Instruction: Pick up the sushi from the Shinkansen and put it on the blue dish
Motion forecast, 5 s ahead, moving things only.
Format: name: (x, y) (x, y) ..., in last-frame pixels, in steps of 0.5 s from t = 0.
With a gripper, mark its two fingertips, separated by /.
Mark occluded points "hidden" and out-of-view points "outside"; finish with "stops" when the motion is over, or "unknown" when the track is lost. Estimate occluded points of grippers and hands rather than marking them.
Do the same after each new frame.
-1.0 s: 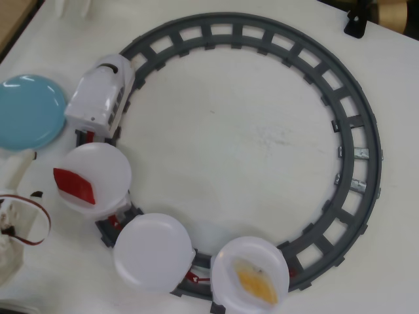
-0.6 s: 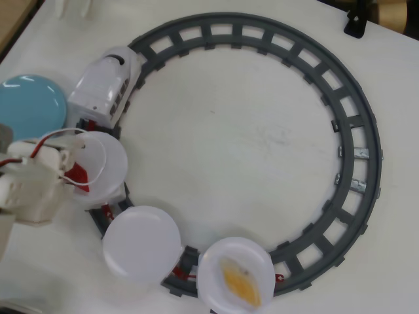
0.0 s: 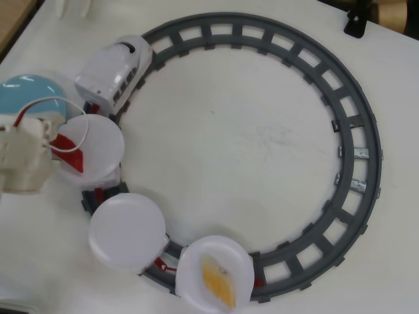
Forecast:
red tuna sushi: (66, 153) (67, 135) (67, 117) (68, 104) (70, 91) (55, 81) (13, 83) (14, 101) (14, 116) (13, 102) (13, 102)
yellow sushi: (218, 281) (200, 277) (180, 271) (165, 264) (151, 256) (136, 247) (123, 234) (112, 222) (101, 207) (94, 191) (88, 176)
white toy Shinkansen train: (115, 75) (123, 65) (134, 54) (144, 48) (154, 41) (166, 35) (179, 29) (192, 24) (207, 20) (221, 19) (234, 19)
white plate on train car: (88, 149) (88, 134) (89, 118) (93, 106) (97, 93) (102, 79) (110, 67) (118, 56) (127, 46) (137, 36) (149, 27)
white plate on train car: (128, 232) (116, 219) (105, 203) (100, 190) (95, 177) (90, 163) (88, 148) (88, 133) (89, 118) (92, 103) (97, 89)
white plate on train car: (215, 275) (198, 272) (179, 266) (166, 259) (153, 251) (139, 242) (127, 230) (116, 218) (106, 205) (99, 190) (93, 175)
white robot gripper: (56, 127)/(54, 166) (48, 103)/(44, 141) (60, 94)/(56, 127) (61, 86)/(58, 114) (63, 79)/(60, 101) (49, 72)/(47, 91) (8, 75)/(6, 94) (10, 93)/(9, 112) (11, 107)/(10, 126) (4, 88)/(3, 117) (0, 82)/(0, 114)

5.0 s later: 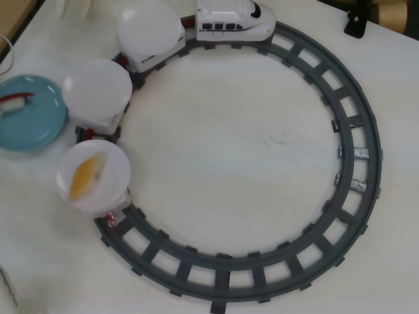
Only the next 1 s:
yellow sushi: (88, 176) (84, 160) (82, 144)
white toy Shinkansen train: (234, 19) (247, 20) (261, 24)
white plate on train car: (149, 27) (162, 21) (175, 16)
white plate on train car: (97, 89) (104, 77) (112, 65)
white plate on train car: (93, 175) (89, 160) (88, 144)
white robot gripper: (0, 82)/(0, 114) (1, 82)/(3, 131) (6, 123)/(11, 168)

